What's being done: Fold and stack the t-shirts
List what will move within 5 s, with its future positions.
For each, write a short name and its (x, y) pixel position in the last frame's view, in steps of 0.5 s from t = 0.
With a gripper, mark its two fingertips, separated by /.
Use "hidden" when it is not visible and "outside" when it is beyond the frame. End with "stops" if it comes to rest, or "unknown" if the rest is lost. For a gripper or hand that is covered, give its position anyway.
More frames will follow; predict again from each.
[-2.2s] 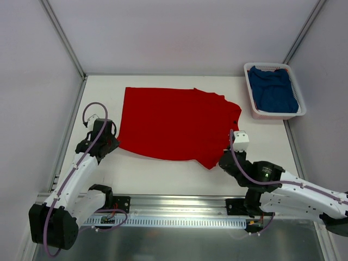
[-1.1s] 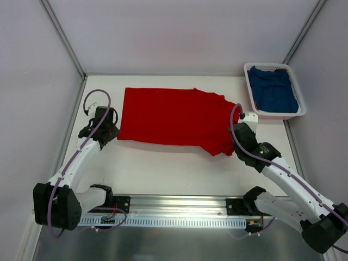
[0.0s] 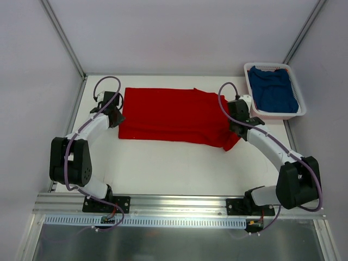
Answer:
robot's left gripper: (118, 122)/(118, 122) (121, 119)/(121, 119) (114, 124)/(129, 116) (113, 124)/(129, 115) (115, 126)/(131, 118) (117, 131)/(133, 123) stops
robot's right gripper: (238, 126)/(238, 126) (236, 122)/(236, 122) (234, 120)/(234, 120) (233, 118)/(233, 118) (229, 115)/(237, 116) (214, 117)/(220, 116) (211, 129)/(216, 129) (206, 133)/(211, 132) (206, 133)/(210, 133) (208, 133)/(208, 133) (208, 128)/(208, 128)

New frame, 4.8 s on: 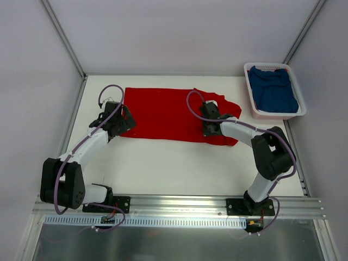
robot's left gripper: (116, 133)/(133, 124) (116, 133)/(133, 125) (116, 133)/(132, 125) (117, 133)/(133, 124) (120, 134)/(137, 126) (120, 134)/(137, 126) (120, 134)/(137, 125) (120, 134)/(137, 125) (120, 133)/(137, 125) (123, 117)/(140, 110) (129, 124)/(145, 118)
robot's right gripper: (208, 133)/(208, 133) (209, 115)/(209, 115) (208, 117)/(212, 116) (210, 115)/(215, 115) (209, 129)/(214, 129) (215, 136)/(220, 136) (220, 138)/(225, 138) (229, 138)/(233, 138) (237, 135)/(242, 135) (230, 110)/(235, 111) (216, 126)/(221, 126)

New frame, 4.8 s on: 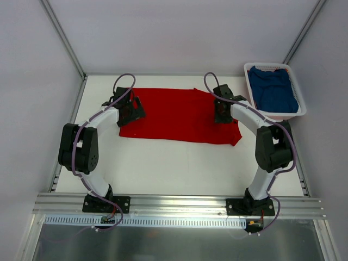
red t-shirt: (179, 115) (179, 115) (178, 117) (176, 122) (176, 132) (176, 134) (176, 134) (176, 135) (176, 136) stops
robot's left gripper: (128, 123)/(144, 116) (130, 127)/(146, 120) (130, 127)/(146, 121) (127, 138)/(143, 131) (124, 148)/(140, 141) (121, 154)/(138, 146) (124, 135)/(141, 129) (126, 142)/(143, 135) (126, 149)/(143, 143) (125, 156)/(142, 149) (127, 125)/(145, 118)
robot's right gripper: (219, 123)/(224, 123) (211, 131)/(215, 131) (207, 133)/(212, 133) (203, 140)/(208, 140) (205, 159)/(211, 159) (212, 163)/(217, 163) (209, 155)/(214, 155) (209, 149)/(215, 149) (209, 143)/(215, 142) (210, 140)/(216, 140) (211, 133)/(217, 133)

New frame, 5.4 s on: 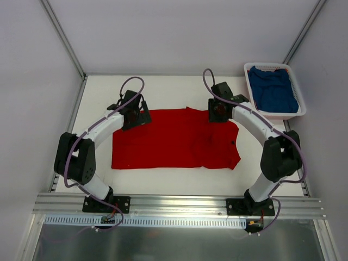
red t-shirt: (176, 139) (176, 139) (176, 139) (176, 139) (176, 139) (176, 139) (178, 137) (182, 133) stops
robot's left gripper: (130, 127)/(148, 122) (124, 125)/(141, 119) (125, 125)/(141, 118) (126, 125)/(141, 118) (126, 125)/(141, 118) (126, 125)/(141, 118) (126, 125)/(141, 118) (127, 125)/(143, 118) (127, 124)/(142, 118) (118, 113)/(134, 106) (119, 111)/(133, 103)
robot's right gripper: (210, 121)/(216, 121) (213, 108)/(218, 109) (214, 108)/(219, 109) (208, 109)/(212, 110) (206, 111)/(209, 112) (207, 115)/(207, 115) (213, 105)/(213, 105) (221, 97)/(221, 98) (219, 103)/(223, 103) (215, 105)/(219, 105) (214, 107)/(218, 108)

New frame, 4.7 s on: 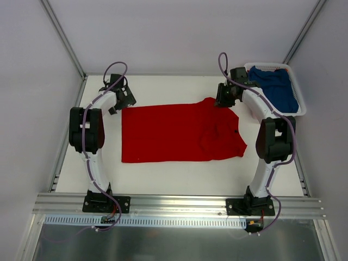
robot's left gripper: (117, 112)/(132, 105) (120, 110)/(134, 103) (125, 109)/(132, 105) (121, 111)/(125, 108) (119, 111)/(123, 109) (120, 110)/(123, 107) (123, 109)/(124, 108) stops
robot's right gripper: (215, 106)/(218, 107) (214, 107)/(218, 108) (214, 107)/(217, 107) (213, 108)/(216, 109) (212, 108)/(215, 108) (212, 108)/(215, 108) (212, 108)/(215, 108) (212, 103)/(216, 104) (216, 94)/(223, 95) (217, 102)/(224, 105) (216, 104)/(217, 105)

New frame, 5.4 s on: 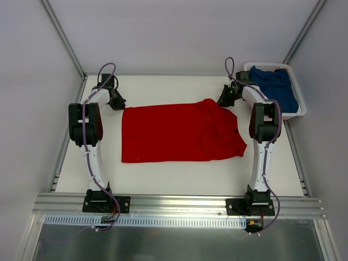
red t-shirt: (183, 132) (183, 132) (183, 133) (183, 133) (183, 133) (183, 133) (183, 132) (182, 130) (182, 131) (182, 135) (183, 139)
robot's left gripper: (124, 109)/(125, 108) (122, 112)/(123, 112) (119, 113)/(120, 112) (119, 113)/(120, 112) (120, 113)/(120, 113) (121, 112)/(121, 112) (121, 111)/(122, 111) (119, 103)/(119, 102) (117, 104)/(117, 104) (118, 112)/(118, 112) (117, 120)/(117, 120)
robot's right gripper: (216, 106)/(216, 106) (225, 107)/(225, 107) (231, 104)/(233, 105) (228, 93)/(234, 95) (217, 102)/(223, 104) (218, 104)/(218, 104) (220, 106)/(220, 106) (225, 95)/(225, 95) (229, 97)/(229, 97) (229, 111)/(229, 111) (234, 122)/(234, 122)

